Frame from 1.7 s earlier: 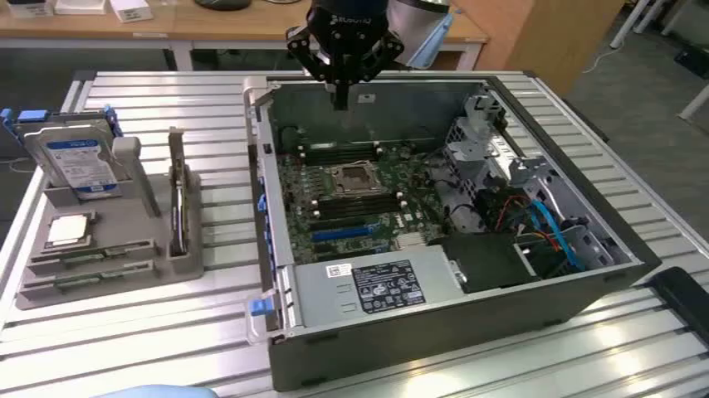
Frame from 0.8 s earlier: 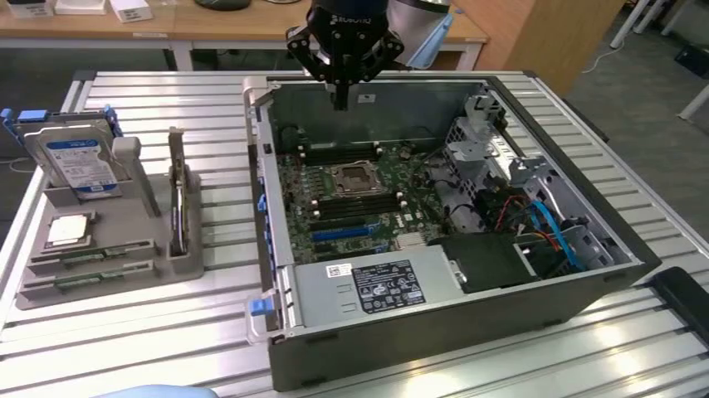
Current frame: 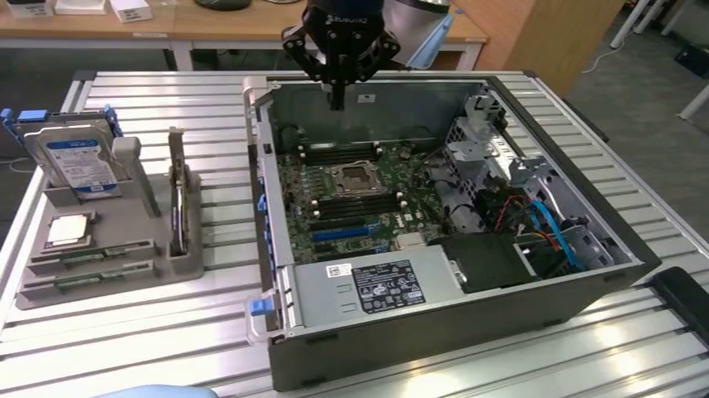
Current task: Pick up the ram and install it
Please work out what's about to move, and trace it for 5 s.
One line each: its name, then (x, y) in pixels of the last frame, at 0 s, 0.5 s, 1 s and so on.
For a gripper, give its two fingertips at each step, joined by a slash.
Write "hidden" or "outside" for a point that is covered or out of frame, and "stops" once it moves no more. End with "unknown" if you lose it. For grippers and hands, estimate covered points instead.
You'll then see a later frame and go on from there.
gripper: (337, 106)/(336, 106) (322, 107)/(322, 107) (304, 107)/(304, 107) (285, 108)/(285, 108) (266, 109)/(266, 109) (246, 110)/(246, 110) (226, 111)/(226, 111) (205, 112)/(205, 112) (183, 113)/(183, 113) (161, 114)/(161, 114) (139, 115)/(138, 115)

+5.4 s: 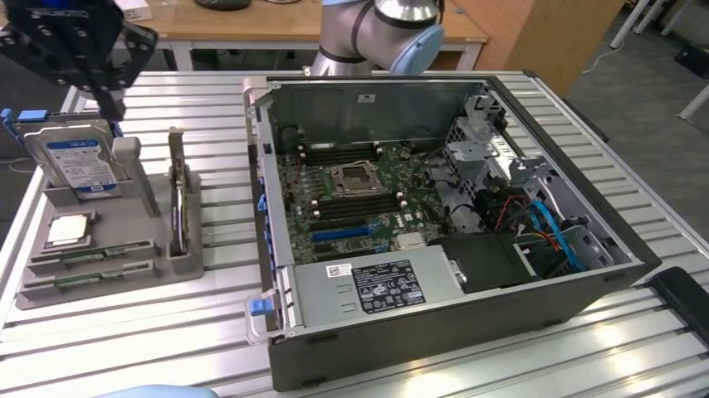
gripper: (120, 116)/(120, 116) (95, 117)/(95, 117) (70, 118)/(70, 118) (45, 119)/(45, 119) (42, 119)/(42, 119) (42, 119)/(42, 119) (42, 119)/(42, 119) (42, 122)/(42, 122) (46, 129)/(45, 129) (50, 136)/(49, 136) (54, 142)/(54, 142)

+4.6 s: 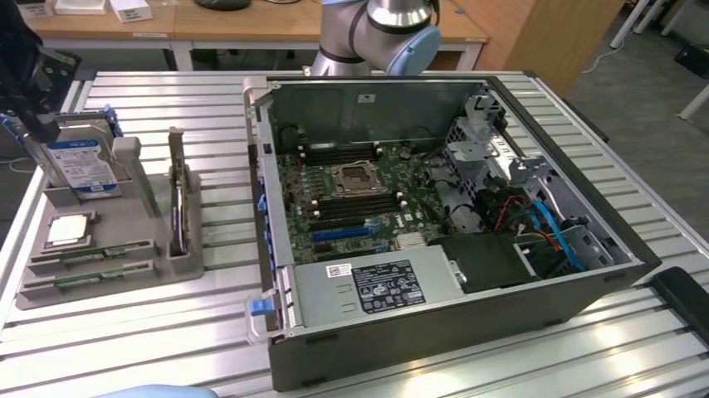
gripper: (50, 137)/(50, 137) (55, 144)/(54, 144) (58, 150)/(58, 150) (62, 156)/(62, 156) (66, 162)/(65, 162) (69, 167)/(69, 167) (71, 171)/(71, 171) stops

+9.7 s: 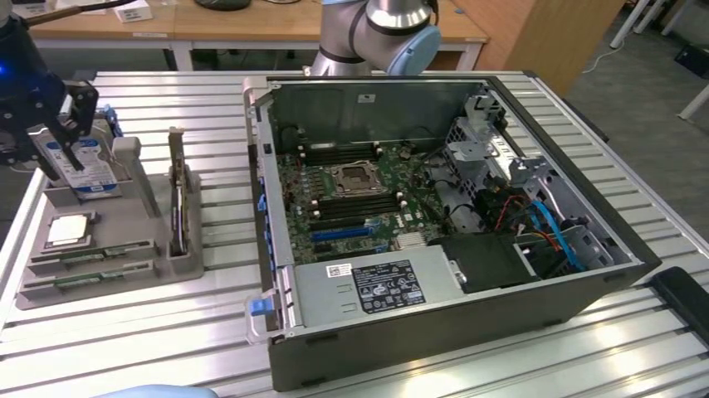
gripper: (75, 166)/(56, 175) (74, 166)/(55, 175) (72, 166)/(54, 176) (71, 166)/(54, 177) (70, 166)/(54, 178) (68, 166)/(54, 178) (66, 166)/(54, 179) (65, 167)/(53, 180) stops

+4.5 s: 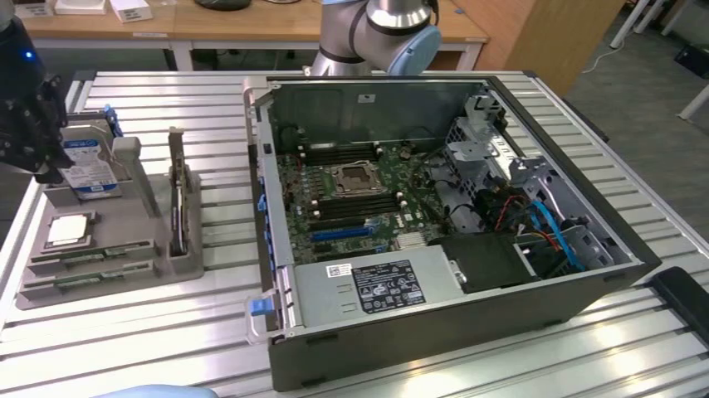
gripper: (61, 167)/(53, 181) (60, 168)/(54, 181) (58, 168)/(53, 182) (58, 169)/(54, 182) (57, 173)/(53, 186) (56, 180)/(52, 194) (55, 189)/(51, 203) (55, 200)/(51, 214) (56, 210)/(52, 225) (59, 230)/(56, 245) (62, 236)/(60, 251)

